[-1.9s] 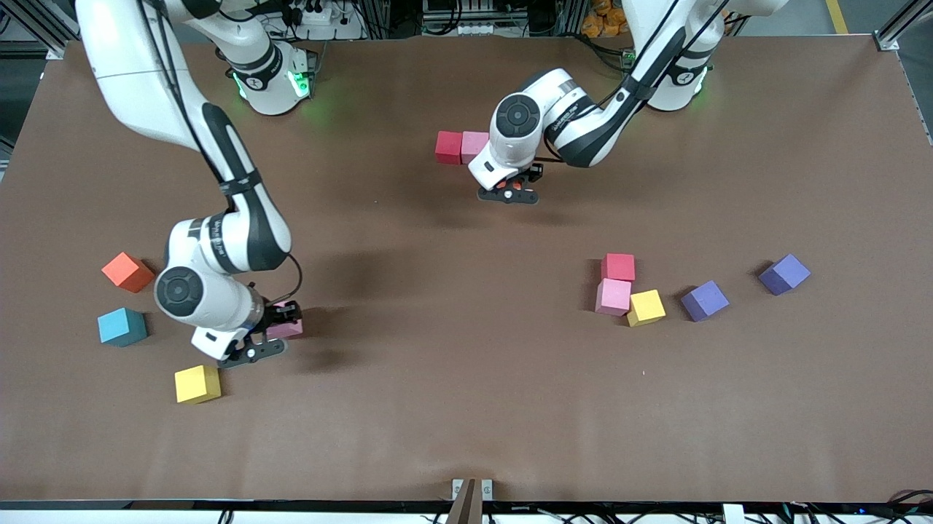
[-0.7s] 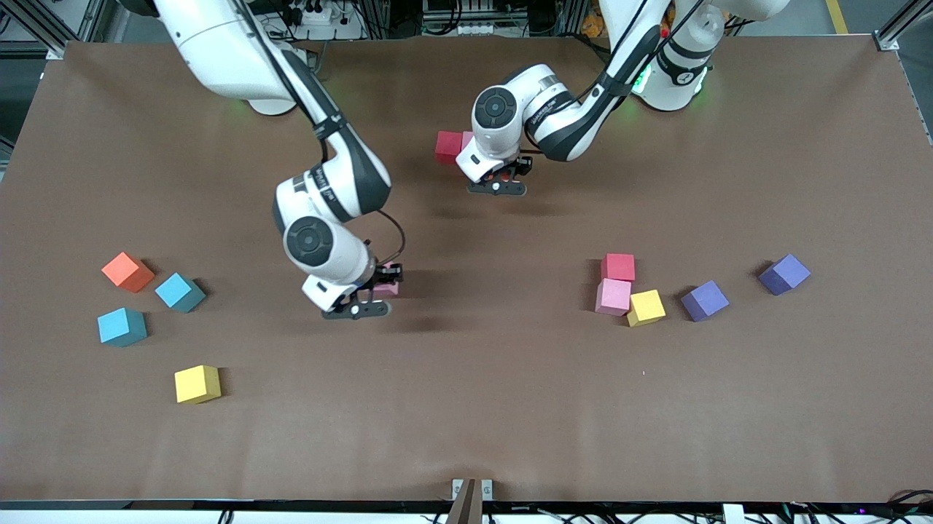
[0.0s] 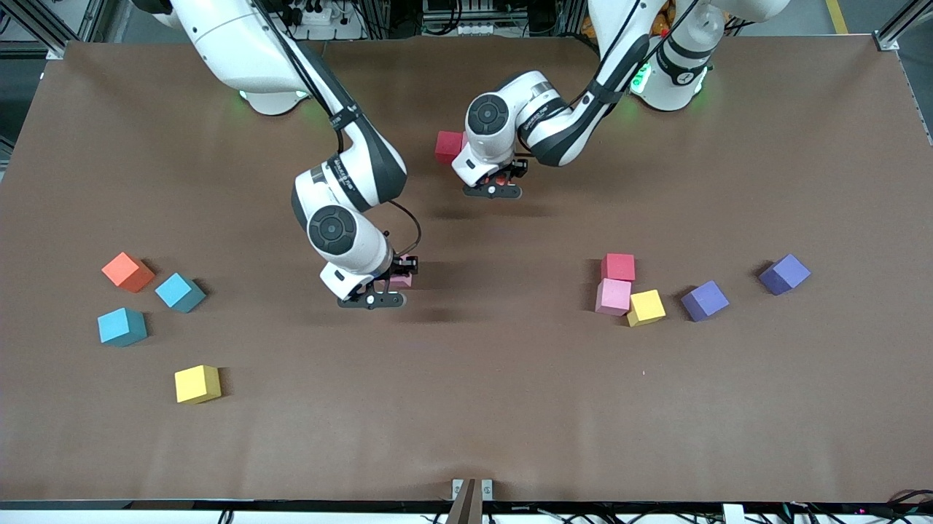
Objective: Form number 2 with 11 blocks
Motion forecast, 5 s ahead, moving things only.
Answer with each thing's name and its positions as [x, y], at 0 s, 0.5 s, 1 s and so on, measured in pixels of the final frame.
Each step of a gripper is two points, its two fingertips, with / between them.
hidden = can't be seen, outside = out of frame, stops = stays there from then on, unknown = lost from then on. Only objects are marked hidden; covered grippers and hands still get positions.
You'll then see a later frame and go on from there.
pink block: [398, 274] [401, 271] [401, 271] [401, 271] [401, 271] [424, 264] hidden hidden hidden hidden hidden
robot's left gripper: [487, 176]/[507, 177] [486, 176]/[507, 176] [486, 176]/[507, 176] [481, 174]/[516, 174] [480, 173]/[516, 173] [503, 198]/[543, 194] [571, 242]/[613, 235] [600, 259]/[640, 248] [615, 269]/[655, 260] [607, 275]/[648, 271] [595, 270]/[634, 269]
robot's right gripper: [382, 273]/[406, 273] [385, 271]/[409, 270] [385, 271]/[409, 271] [385, 271]/[409, 271] [385, 271]/[409, 271] [410, 257]/[434, 257] [458, 224]/[482, 223] [474, 210]/[497, 208] [484, 210]/[507, 210] stops

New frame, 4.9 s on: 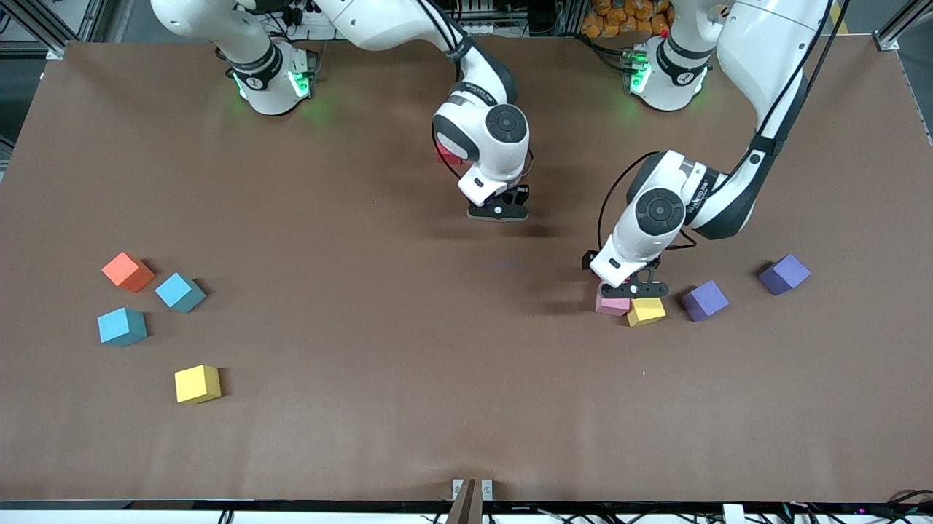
red block: hidden hidden hidden hidden hidden hidden [606, 277] [569, 267] [534, 247] [498, 225] [470, 204]
robot's left gripper: [594, 270]/[634, 269] [596, 269]/[636, 269] [601, 268]/[640, 268] [602, 268]/[642, 268] [603, 268]/[640, 268] [608, 269]/[632, 270] [596, 270]/[619, 273] [560, 256]/[583, 262] [508, 232]/[530, 241] [487, 209]/[507, 223] [465, 187]/[477, 205]
robot's right gripper: [483, 207]/[505, 208] [485, 204]/[507, 205] [485, 202]/[507, 203] [485, 202]/[507, 203] [478, 200]/[513, 202] [469, 205]/[507, 209] [418, 233]/[460, 235] [348, 275]/[391, 269] [276, 313]/[318, 298] [189, 332]/[228, 309] [170, 315]/[197, 284]

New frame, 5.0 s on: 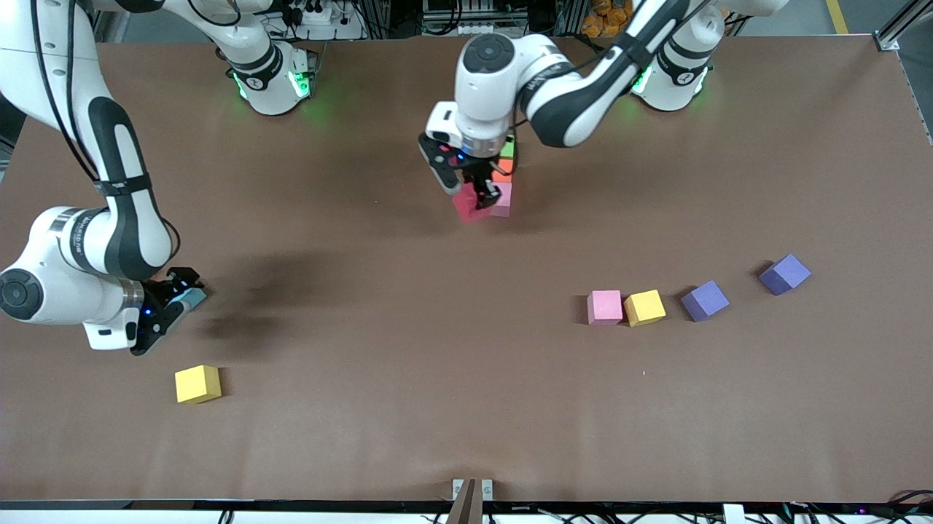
light blue block: [179, 293] [179, 293] [180, 293] [186, 294] [196, 301] [234, 305] [263, 300] [291, 296] [314, 290] [342, 286] [347, 298]
robot's left gripper: [468, 188]/[479, 207] [453, 181]/[459, 199] [454, 193]/[457, 212] [454, 191]/[457, 210] [458, 186]/[460, 204] [464, 183]/[466, 201] stops
robot's right gripper: [170, 316]/[198, 286] [155, 311]/[180, 279] [164, 300]/[188, 272] [172, 297]/[190, 277] [179, 306]/[194, 288] [224, 310]/[236, 289] [252, 306]/[263, 285] [278, 299]/[290, 279] [298, 294]/[310, 274] [328, 290]/[337, 268] [333, 310]/[338, 287]

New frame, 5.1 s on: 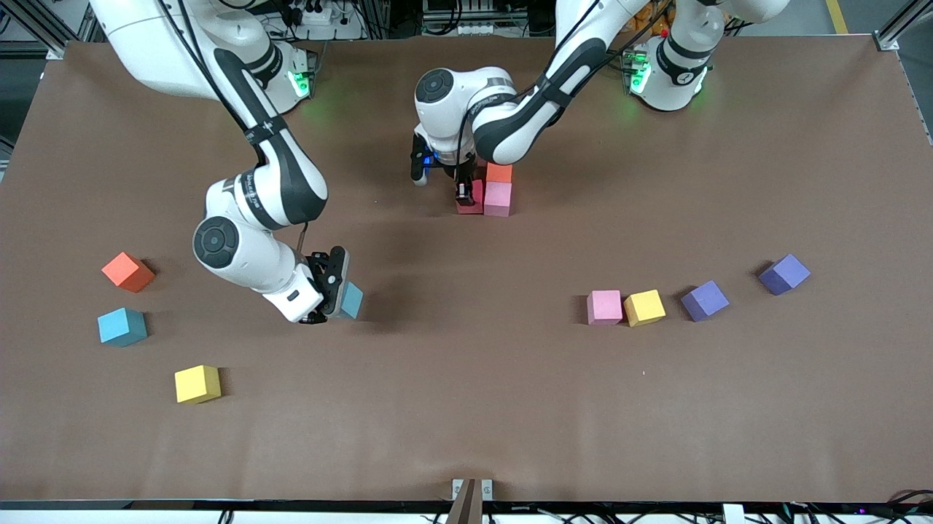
light blue block: [347, 300] [347, 297] [348, 293] [348, 289] [345, 282] [353, 273] [392, 250] [420, 226] [432, 211] [440, 204] [445, 201]
robot's left gripper: [469, 185]/[469, 203] [471, 188]/[471, 206] [468, 182]/[470, 210] [465, 180]/[466, 211] [460, 172]/[461, 203] [489, 163]/[507, 196] [589, 225]/[631, 248] [673, 268]/[716, 291] [705, 295]/[740, 327] [699, 306]/[729, 340] [688, 298]/[715, 331]
robot's right gripper: [333, 310]/[338, 287] [333, 307]/[338, 283] [336, 304]/[341, 280] [336, 300]/[342, 276] [330, 290]/[336, 267] [337, 281]/[342, 258] [384, 261]/[390, 239] [409, 234]/[414, 213] [422, 215]/[427, 195] [432, 205]/[437, 186] [435, 207]/[440, 187]

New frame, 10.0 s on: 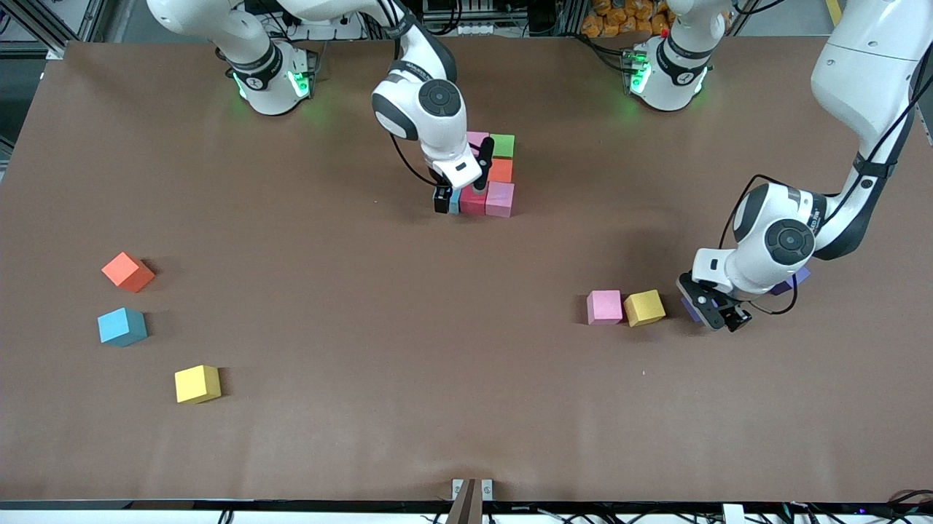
purple block: [704, 303] [708, 309] [730, 307] [732, 300] hidden hidden hidden hidden hidden hidden hidden
yellow block: [197, 384] [197, 384] [197, 384] [197, 384] [197, 384] [197, 384] [197, 384] [198, 385] [201, 385] [216, 378] [244, 362]
robot's left gripper: [695, 290]/[719, 323] [701, 300]/[717, 321] [723, 296]/[742, 319] [728, 285]/[753, 306] [688, 277]/[719, 292] [606, 257]/[638, 264] [501, 239]/[531, 239] [448, 239]/[475, 236] [437, 223]/[462, 223] stops
robot's right gripper: [444, 209]/[452, 176] [429, 224]/[435, 190] [351, 265]/[368, 228] [249, 319]/[279, 283] [180, 353]/[217, 325] [174, 372]/[213, 347] [169, 384]/[210, 363] [173, 383]/[214, 365] [177, 385]/[216, 367] [191, 382]/[215, 371] [209, 364]/[230, 354]

